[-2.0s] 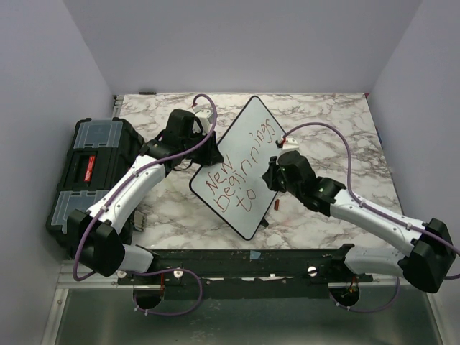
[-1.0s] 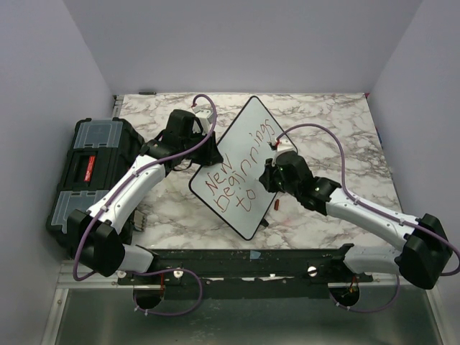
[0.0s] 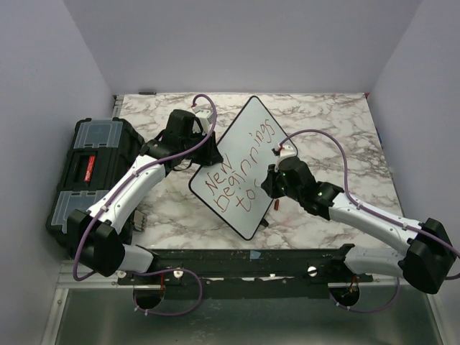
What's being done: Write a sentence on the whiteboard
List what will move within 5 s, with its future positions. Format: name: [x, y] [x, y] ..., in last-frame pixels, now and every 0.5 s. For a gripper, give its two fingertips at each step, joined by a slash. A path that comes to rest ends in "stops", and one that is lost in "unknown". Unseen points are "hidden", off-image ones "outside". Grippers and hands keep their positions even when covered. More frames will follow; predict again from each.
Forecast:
white marker: [267, 185] [268, 177] [265, 172] [264, 171] [267, 178] [270, 179] [277, 175] [277, 168] stops
robot's right gripper: [262, 185]/[264, 184] [261, 177]/[263, 176] [256, 169]/[259, 169] [257, 170]/[259, 169] [262, 178]/[264, 177] [265, 179]/[268, 179] [272, 172]/[274, 172] [274, 162]/[276, 162] [271, 167]/[273, 167] stops

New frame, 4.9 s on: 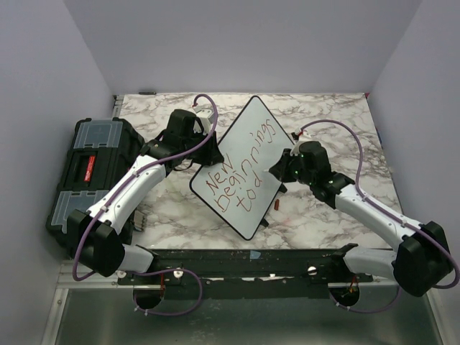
white marker: [275, 170] [274, 169] [272, 172] [275, 175] [274, 166] [276, 171] [280, 172] [281, 161] stops
robot's right gripper: [271, 169]/[273, 169] [269, 168]/[271, 168] [267, 172]/[269, 172] [270, 174]/[272, 173] [269, 166]/[271, 166] [271, 171]/[273, 171] [275, 171]/[277, 171] [277, 159]/[279, 159] [278, 159]/[280, 159] [277, 158]/[279, 158] [274, 160]/[276, 160]

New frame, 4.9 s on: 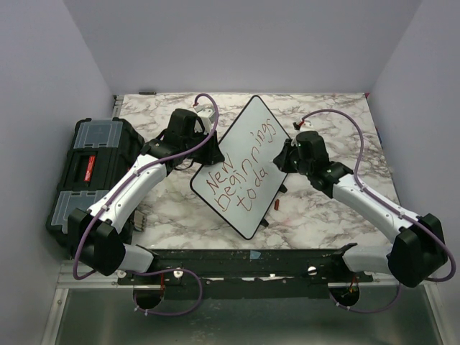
white marker: [279, 161] [278, 162] [277, 165] [278, 164] [277, 156] [277, 156] [280, 164] [282, 172] [282, 177] [287, 172] [294, 169]
robot's right gripper: [275, 160]/[277, 160] [271, 160]/[273, 160] [272, 165]/[274, 165] [274, 165]/[276, 165] [272, 156]/[274, 156] [272, 156]/[274, 156] [275, 164]/[277, 164] [279, 174]/[281, 174] [278, 178]/[279, 178] [278, 170]/[280, 170] [287, 168]/[289, 168]

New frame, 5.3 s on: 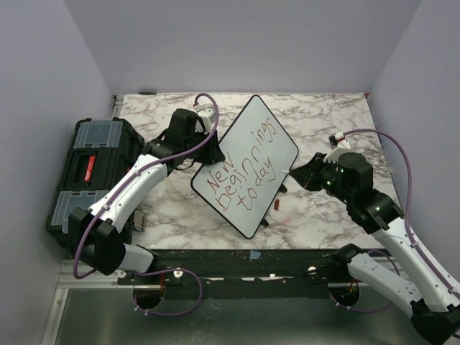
whiteboard: [247, 167] [246, 168] [245, 169] [244, 170] [240, 171] stops
white marker: [298, 173] [298, 177] [298, 178] [297, 179] [296, 179] [296, 180] [296, 180] [297, 178] [303, 164] [313, 145] [335, 135]
robot's left gripper: [220, 159]/[223, 159] [218, 161]/[221, 162] [217, 162]/[220, 162] [211, 164]/[218, 165] [201, 165]/[213, 168] [189, 167]/[202, 171] [189, 166]/[204, 171] [189, 162]/[205, 167] [214, 180]/[227, 186] [255, 210]/[266, 215] [280, 211]/[291, 215]
robot's right gripper: [291, 171]/[293, 171] [291, 175]/[293, 175] [291, 176]/[293, 176] [290, 177]/[292, 177] [290, 178]/[292, 178] [289, 178]/[291, 178] [289, 178]/[291, 178] [289, 178]/[291, 178] [298, 153]/[300, 154] [309, 140]/[311, 141] [314, 132]/[316, 132]

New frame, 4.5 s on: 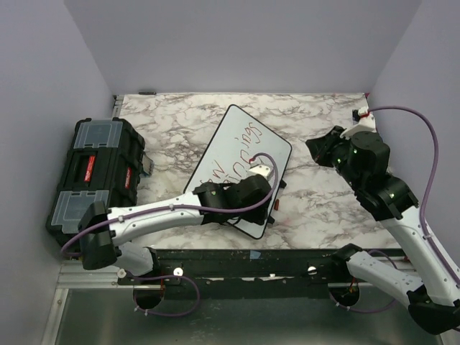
white marker: [313, 145] [335, 135] [356, 126] [358, 126] [358, 127] [356, 128] [355, 131] [349, 131] [342, 132] [329, 146] [314, 162]
red marker cap: [277, 205] hidden hidden hidden hidden hidden hidden hidden hidden hidden [243, 171]
robot's left gripper: [255, 210]/[266, 215] [280, 212]/[291, 215] [281, 211]/[290, 214] [275, 207]/[284, 210] [274, 203]/[283, 206] [274, 203]/[278, 205] [278, 205]/[278, 205] [292, 198]/[292, 198] [287, 186]/[287, 186] [261, 190]/[261, 190] [242, 173]/[242, 173]
robot's right gripper: [309, 140]/[311, 141] [313, 132]/[316, 132] [353, 118]/[355, 119] [357, 119]/[360, 120] [355, 120]/[357, 121] [353, 121]/[355, 122] [351, 123]/[354, 124] [347, 119]/[349, 119] [336, 125]/[338, 125] [329, 140]/[331, 140] [307, 158]/[308, 158]

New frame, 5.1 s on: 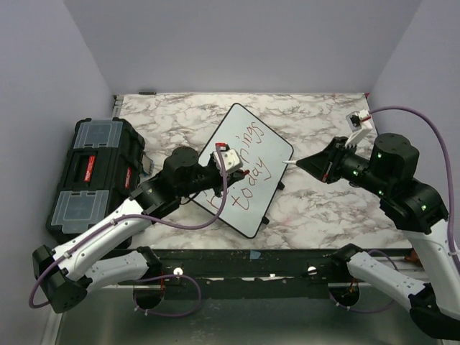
white marker: [306, 164] [292, 166] [278, 169] [273, 169] [272, 170] [271, 171] [269, 172] [268, 172] [267, 173] [264, 174] [260, 176]
red marker cap: [245, 173] [245, 175] [245, 177] [246, 178] [246, 178] [247, 178] [246, 178] [245, 179] [244, 180] [241, 181] [238, 184]
robot's left gripper: [244, 174]/[244, 174] [242, 176]/[242, 176] [244, 178]/[244, 178] [244, 179]/[244, 179] [245, 179]/[245, 179] [246, 179]/[246, 179] [246, 179]/[246, 179] [245, 179]/[245, 179] [243, 180]/[243, 180] [242, 183]/[242, 183] [239, 185]/[239, 185]
robot's right gripper: [298, 161]/[300, 161] [278, 167]/[279, 166] [269, 168]/[271, 168] [267, 169]/[268, 169] [266, 170]/[267, 170] [265, 171]/[266, 171] [263, 172]/[265, 172] [263, 173]/[264, 173] [262, 175]/[264, 174] [258, 176]/[259, 176] [253, 177]/[254, 177]

